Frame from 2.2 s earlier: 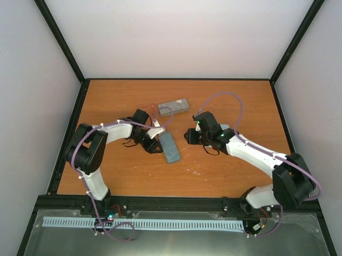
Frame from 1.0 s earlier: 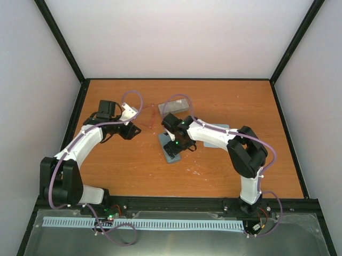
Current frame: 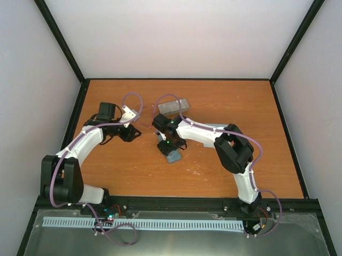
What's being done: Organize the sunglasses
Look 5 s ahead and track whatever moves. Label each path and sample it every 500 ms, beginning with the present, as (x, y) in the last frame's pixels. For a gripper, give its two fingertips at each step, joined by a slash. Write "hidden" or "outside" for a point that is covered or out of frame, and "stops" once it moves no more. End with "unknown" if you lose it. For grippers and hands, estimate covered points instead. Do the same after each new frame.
blue-grey glasses case with green lining: (169, 147) (168, 147) (167, 148) (170, 140) (161, 139) (160, 138) (159, 139) (158, 140) (159, 139) (164, 139) (169, 143)
left gripper: (140, 135)/(142, 133) (141, 136)/(142, 134) (141, 137)/(143, 135) (146, 142)/(148, 140) (151, 142)/(152, 139) (152, 141)/(153, 138) (152, 141)/(153, 138) (152, 140)/(153, 138) (153, 140)/(153, 137) (152, 142)/(153, 139) (151, 142)/(152, 139)
right gripper: (164, 154)/(175, 147) (163, 154)/(174, 147) (163, 154)/(173, 147) (166, 147)/(175, 144) (158, 146)/(167, 145) (156, 145)/(166, 144) (156, 146)/(165, 145) (155, 146)/(164, 145) (156, 145)/(164, 144) (162, 144)/(168, 143) (167, 146)/(175, 146)

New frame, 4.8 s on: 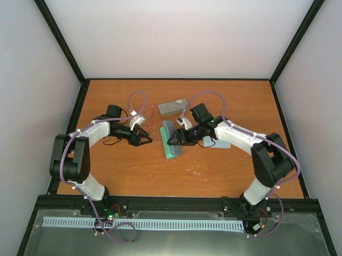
blue-grey glasses case with green lining: (170, 140) (167, 149) (169, 148) (170, 148) (171, 149) (170, 149) (170, 150) (172, 143) (174, 135) stops
left gripper: (151, 142)/(153, 140) (149, 141)/(151, 139) (149, 141)/(151, 139) (155, 141)/(156, 139) (158, 142)/(160, 140) (157, 144)/(159, 142) (157, 145)/(158, 143) (158, 141)/(160, 139) (159, 135)/(161, 133) stops
right gripper: (167, 143)/(174, 143) (166, 150)/(177, 151) (167, 149)/(179, 149) (169, 149)/(180, 149) (170, 150)/(181, 150) (170, 149)/(181, 150) (170, 149)/(182, 150) (183, 140)/(192, 142) (193, 145)/(196, 147) (188, 150)/(190, 152) (183, 146)/(185, 148)

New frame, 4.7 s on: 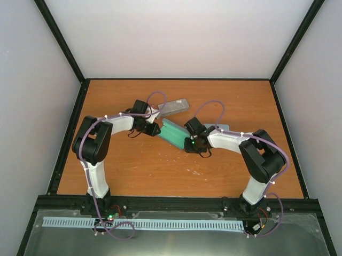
light blue cleaning cloth: (217, 136) (217, 136) (217, 136) (217, 136) (217, 136) (216, 137) (215, 139) (210, 149) (203, 163) (200, 171) (200, 171)
left gripper: (159, 133)/(161, 131) (158, 137)/(160, 135) (159, 140)/(161, 138) (162, 142)/(164, 140) (163, 137)/(165, 135) (160, 133)/(162, 131) (158, 130)/(159, 128) (157, 129)/(159, 127) (159, 133)/(161, 131) (162, 148)/(164, 146) (166, 158)/(168, 156)
right gripper: (185, 148)/(186, 151) (182, 143)/(184, 146) (184, 143)/(186, 146) (191, 142)/(193, 145) (205, 140)/(207, 142) (207, 142)/(209, 145) (205, 146)/(207, 148) (199, 157)/(201, 159) (191, 173)/(192, 175) (189, 178)/(190, 180) (198, 168)/(200, 171)

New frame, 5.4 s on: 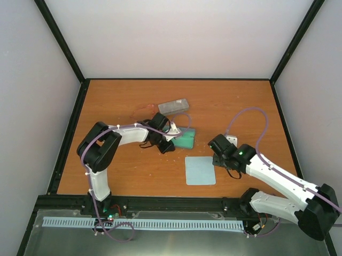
blue-grey glasses case with green lining: (178, 137) (183, 128) (184, 122) stops
light blue cleaning cloth: (200, 171) (200, 171) (200, 171) (200, 171) (200, 171) (200, 170) (200, 170) (200, 170) (200, 169) (198, 166) (195, 162)
left gripper: (173, 151)/(175, 149) (180, 142)/(182, 140) (182, 138)/(184, 136) (179, 142)/(181, 140) (177, 146)/(179, 144) (178, 148)/(180, 146) (185, 157)/(187, 156) (187, 161)/(190, 159) (188, 159)/(190, 157) (188, 155)/(190, 153) (187, 150)/(189, 148)
right gripper: (213, 162)/(214, 165) (212, 161)/(214, 163) (210, 161)/(212, 163) (208, 159)/(210, 162) (205, 158)/(207, 160) (201, 158)/(203, 160) (201, 158)/(203, 160) (201, 158)/(203, 160) (201, 158)/(203, 160) (200, 158)/(202, 159) (201, 154)/(202, 155)

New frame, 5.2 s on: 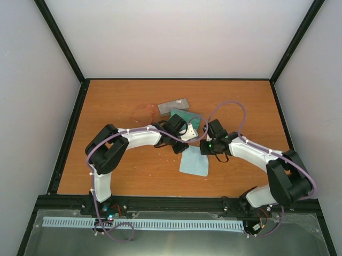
light blue cleaning cloth: (194, 161) (195, 161) (194, 163) (194, 166) (194, 167) stops
left gripper: (186, 149)/(189, 147) (185, 150)/(187, 148) (183, 155)/(185, 153) (183, 162)/(185, 160) (183, 168)/(185, 166) (182, 171)/(184, 169) (183, 171)/(186, 169) (181, 161)/(183, 160) stops
right gripper: (201, 153)/(202, 154) (202, 157)/(203, 158) (203, 162)/(205, 164) (203, 166)/(204, 168) stops

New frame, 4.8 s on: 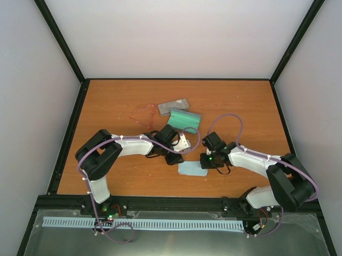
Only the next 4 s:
light blue cleaning cloth: (193, 169) (192, 168) (191, 167) (186, 161) (180, 150) (180, 138) (181, 129) (183, 127) (182, 125)
left gripper: (182, 163)/(184, 161) (179, 164)/(181, 162) (177, 163)/(179, 161) (173, 156)/(175, 154) (169, 143)/(171, 141) (170, 131)/(172, 129) (170, 122)/(172, 121) (172, 120)/(174, 118) (173, 119)/(175, 117)
right gripper: (201, 166)/(203, 168) (201, 166)/(202, 167) (199, 164)/(200, 166) (195, 159)/(196, 160) (189, 149)/(190, 151) (186, 139)/(187, 140) (187, 130)/(188, 132) (188, 127)/(189, 129) (188, 127)/(189, 129)

